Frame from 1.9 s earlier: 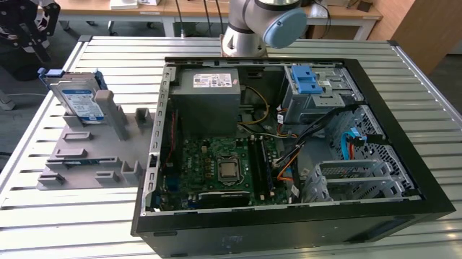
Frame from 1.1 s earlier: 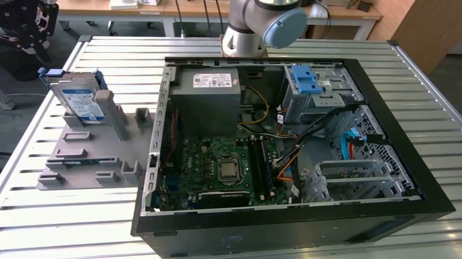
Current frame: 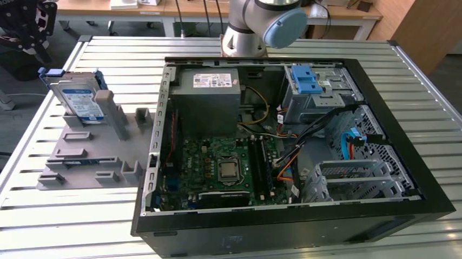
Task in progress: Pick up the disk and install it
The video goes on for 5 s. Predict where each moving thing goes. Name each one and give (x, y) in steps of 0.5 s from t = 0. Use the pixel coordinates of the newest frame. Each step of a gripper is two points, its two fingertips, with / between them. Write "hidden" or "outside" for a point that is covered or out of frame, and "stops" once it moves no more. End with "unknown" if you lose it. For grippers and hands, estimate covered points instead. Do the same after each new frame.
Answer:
gripper: (48, 64)/(47, 65) (48, 64)/(47, 65) (48, 64)/(47, 65) (47, 65)/(47, 65) (48, 66)/(48, 66) (51, 67)/(49, 69) (56, 66)/(47, 74) (59, 64)/(46, 78) stops

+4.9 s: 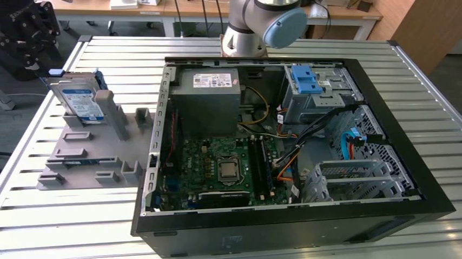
gripper: (59, 65)/(47, 79) (59, 65)/(47, 80) (59, 66)/(48, 80) (60, 68)/(51, 83) (61, 70)/(52, 85) (62, 71)/(52, 86) (63, 71)/(53, 85) (62, 72)/(53, 86) (62, 75)/(54, 89) stops

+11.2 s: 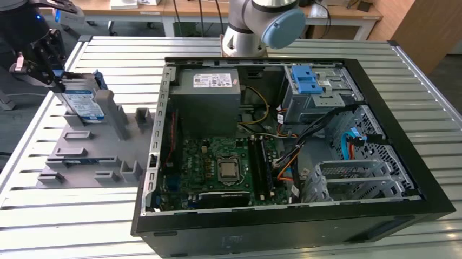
hard drive in blue caddy: (80, 96) (79, 95) (78, 93) (77, 91) (76, 90) (75, 88) (74, 86) stops
gripper: (66, 85)/(61, 94) (66, 85)/(61, 94) (65, 83)/(60, 92) (63, 81)/(58, 89) (62, 78)/(56, 87) (60, 76)/(54, 85) (59, 75)/(54, 84) stops

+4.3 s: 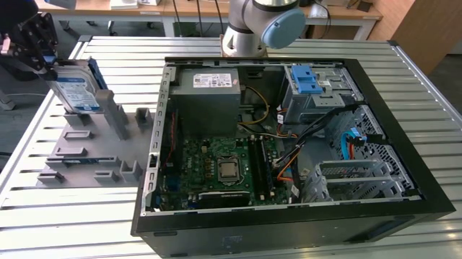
hard drive in blue caddy: (74, 86) (73, 84) (72, 83) (71, 82) (71, 82) (70, 81) (70, 80) stops
gripper: (59, 73)/(53, 82) (58, 73)/(52, 82) (57, 72)/(52, 81) (57, 71)/(51, 80) (56, 70)/(51, 79) (56, 69)/(50, 78) (55, 68)/(49, 77) (55, 68)/(49, 77) stops

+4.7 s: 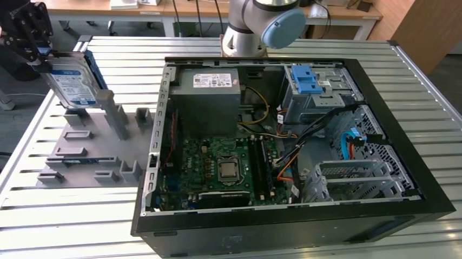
gripper: (54, 66)/(48, 75) (53, 65)/(47, 74) (53, 64)/(47, 73) (52, 64)/(46, 73) (52, 63)/(46, 72) (52, 63)/(45, 72) (51, 62)/(45, 71) (51, 61)/(44, 70) (50, 60)/(44, 69) stops

